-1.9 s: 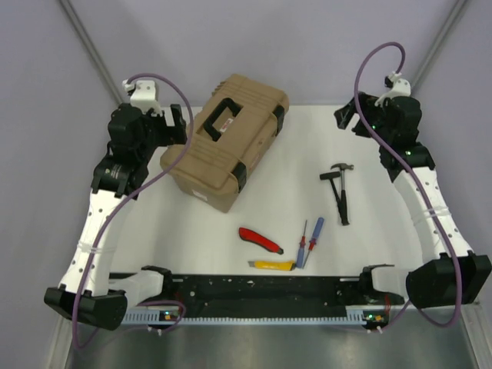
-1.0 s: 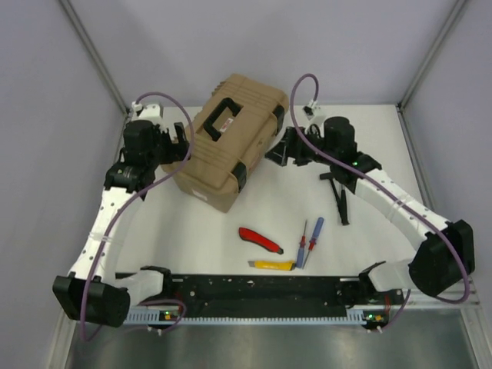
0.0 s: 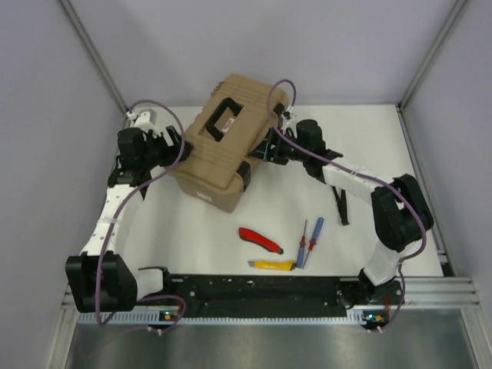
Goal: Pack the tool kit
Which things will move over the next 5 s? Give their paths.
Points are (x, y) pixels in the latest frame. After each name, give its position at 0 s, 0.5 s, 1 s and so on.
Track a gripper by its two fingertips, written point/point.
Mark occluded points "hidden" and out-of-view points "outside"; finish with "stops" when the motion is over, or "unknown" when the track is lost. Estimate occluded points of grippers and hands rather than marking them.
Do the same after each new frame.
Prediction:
tan plastic toolbox: (228, 142) (224, 134) (223, 132) (222, 132) (222, 132) (221, 132) (220, 130) (219, 130) (219, 130) (216, 128) (210, 125)
robot's left gripper: (175, 152)/(194, 148) (184, 155)/(202, 150) (171, 153)/(195, 146) (177, 164)/(198, 155) (177, 161)/(198, 151) (177, 160)/(198, 150) (177, 158)/(197, 148) (176, 157)/(196, 148) (176, 157)/(196, 148) (174, 156)/(194, 146) (170, 154)/(190, 143)
robot's right gripper: (248, 155)/(260, 157) (253, 131)/(264, 136) (273, 135)/(279, 148) (262, 145)/(260, 161) (260, 149)/(257, 167) (259, 144)/(256, 162) (257, 143)/(255, 159) (256, 146)/(256, 155) (257, 152)/(255, 167) (253, 145)/(252, 161) (247, 138)/(244, 154)

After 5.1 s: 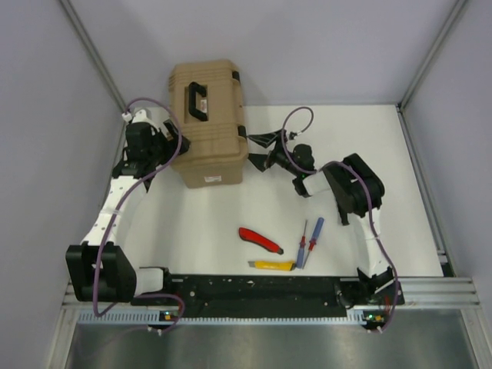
robot's right gripper: (246, 137)/(243, 154) (244, 144)/(242, 154) (245, 145)/(245, 155) (250, 145)/(255, 152) (243, 153)/(258, 159) (239, 140)/(257, 142) (254, 145)/(271, 154) (245, 137)/(252, 147) (253, 136)/(262, 146) (250, 142)/(255, 153) (244, 132)/(253, 140)

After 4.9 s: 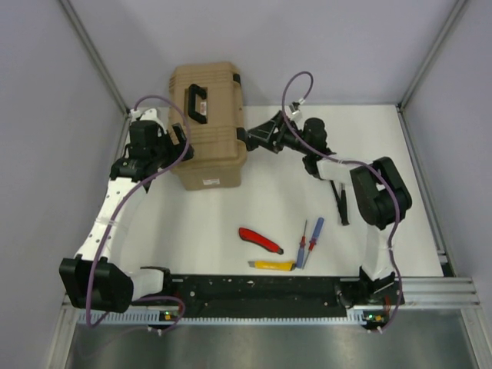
tan plastic toolbox: (208, 126) (206, 126) (206, 126) (206, 126) (206, 128) (203, 136) (201, 145) stops
robot's left gripper: (167, 158)/(191, 150) (167, 159)/(191, 150) (163, 160)/(188, 151) (160, 132)/(186, 124) (188, 118)/(200, 114) (196, 115)/(199, 113) (192, 135)/(196, 133) (170, 115)/(193, 106) (159, 131)/(181, 119) (167, 137)/(186, 129) (168, 136)/(182, 131)
robot's right gripper: (247, 132)/(253, 141) (234, 136)/(252, 139) (251, 140)/(270, 147) (266, 143)/(285, 152) (264, 143)/(282, 151) (255, 120)/(268, 131) (251, 111)/(257, 126) (245, 106)/(247, 122) (239, 106)/(238, 121) (241, 106)/(237, 120) (241, 118)/(241, 121)

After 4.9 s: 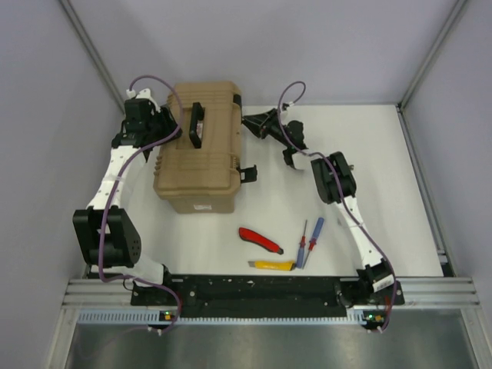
tan plastic toolbox: (201, 147) (201, 147) (201, 147) (207, 144) (216, 142) (217, 142) stops
robot's left gripper: (168, 136)/(182, 131) (168, 137)/(182, 132) (169, 137)/(184, 131) (175, 133)/(188, 130) (182, 132)/(194, 129) (183, 133)/(195, 130) (184, 133)/(196, 131) (185, 133)/(197, 130) (185, 132)/(197, 130) (184, 132)/(202, 126) (184, 128)/(203, 121)
robot's right gripper: (241, 118)/(241, 121) (242, 100)/(240, 109) (242, 106)/(242, 117) (245, 110)/(241, 122) (250, 107)/(245, 117) (250, 110)/(248, 117) (248, 113)/(249, 119) (251, 109)/(248, 120) (260, 113)/(257, 122) (264, 93)/(258, 103) (256, 97)/(253, 108)

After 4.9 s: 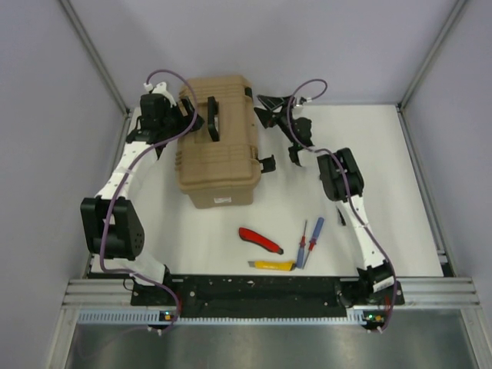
robot's left gripper: (184, 128)/(203, 121) (184, 127)/(203, 120) (184, 127)/(204, 120) (185, 127)/(203, 121) (186, 128)/(202, 123) (186, 128)/(202, 123) (185, 128)/(201, 123) (182, 134)/(199, 128) (195, 131)/(213, 127) (207, 124)/(226, 120) (220, 125)/(222, 125)
robot's right gripper: (256, 97)/(253, 108) (257, 98)/(253, 110) (253, 101)/(249, 114) (254, 103)/(250, 113) (255, 108)/(254, 112) (259, 105)/(259, 108) (261, 95)/(267, 107) (264, 101)/(278, 111) (271, 120)/(287, 128) (273, 129)/(290, 136) (275, 134)/(291, 140)

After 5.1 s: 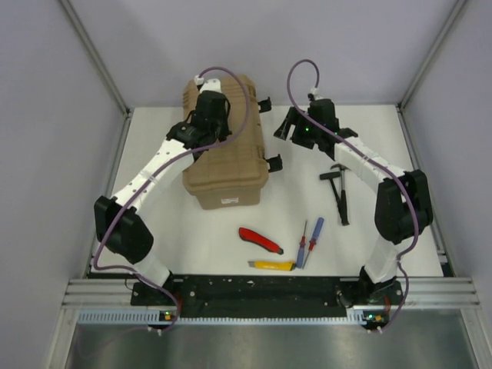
tan plastic toolbox: (228, 142) (227, 137) (224, 134) (215, 136) (211, 138) (207, 140) (206, 141) (205, 141) (208, 141) (213, 139) (217, 138)
robot's left gripper: (219, 125)/(223, 124) (210, 119)/(215, 117) (193, 115)/(197, 113) (169, 123)/(172, 120) (150, 132)/(152, 128) (146, 136)/(147, 133) (147, 140)/(148, 137) (148, 140)/(149, 137) (148, 141)/(149, 137) (153, 142)/(154, 139) (156, 143)/(157, 140)
robot's right gripper: (275, 135)/(291, 140) (265, 138)/(282, 139) (249, 145)/(267, 142) (249, 150)/(267, 147) (246, 149)/(262, 148) (245, 148)/(260, 148) (245, 146)/(264, 142) (234, 155)/(251, 147) (240, 154)/(253, 152) (257, 148)/(269, 149) (265, 146)/(280, 149)

